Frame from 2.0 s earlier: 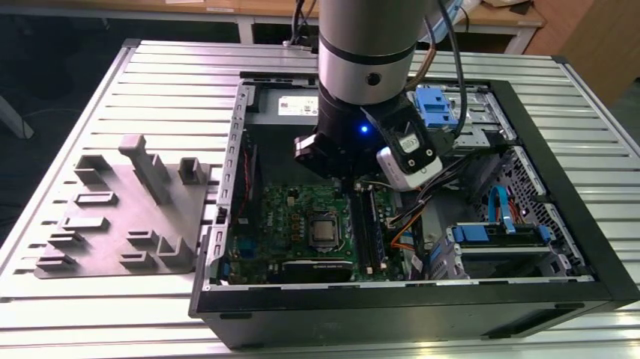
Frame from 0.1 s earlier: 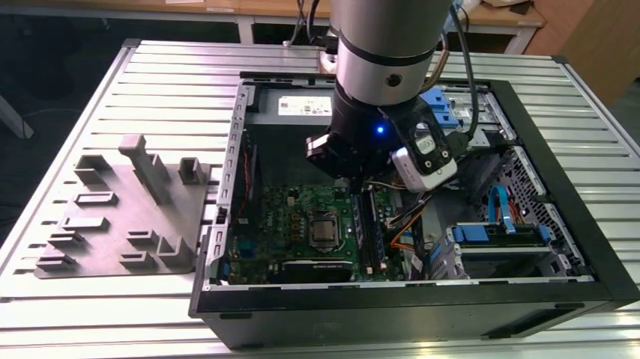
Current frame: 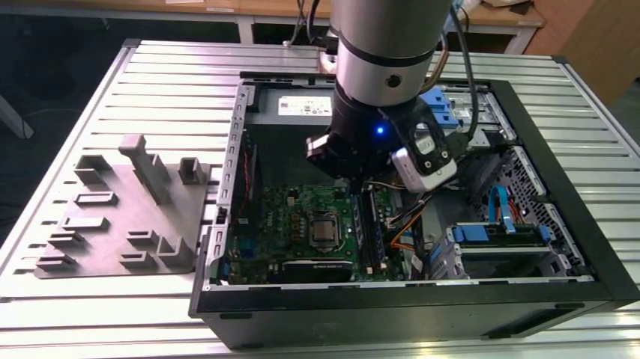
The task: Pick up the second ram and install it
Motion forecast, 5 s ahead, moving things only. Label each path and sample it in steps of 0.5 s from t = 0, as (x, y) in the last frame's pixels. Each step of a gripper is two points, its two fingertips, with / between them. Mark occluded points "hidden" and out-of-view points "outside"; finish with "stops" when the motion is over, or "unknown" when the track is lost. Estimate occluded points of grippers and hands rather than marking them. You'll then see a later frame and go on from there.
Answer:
gripper: (355, 194)/(355, 194) (355, 195)/(355, 195) (355, 195)/(355, 195) (357, 195)/(357, 195) (358, 195)/(358, 195) (359, 195)/(359, 195) (362, 195)/(362, 195) (364, 196)/(364, 196) (365, 197)/(365, 197) stops

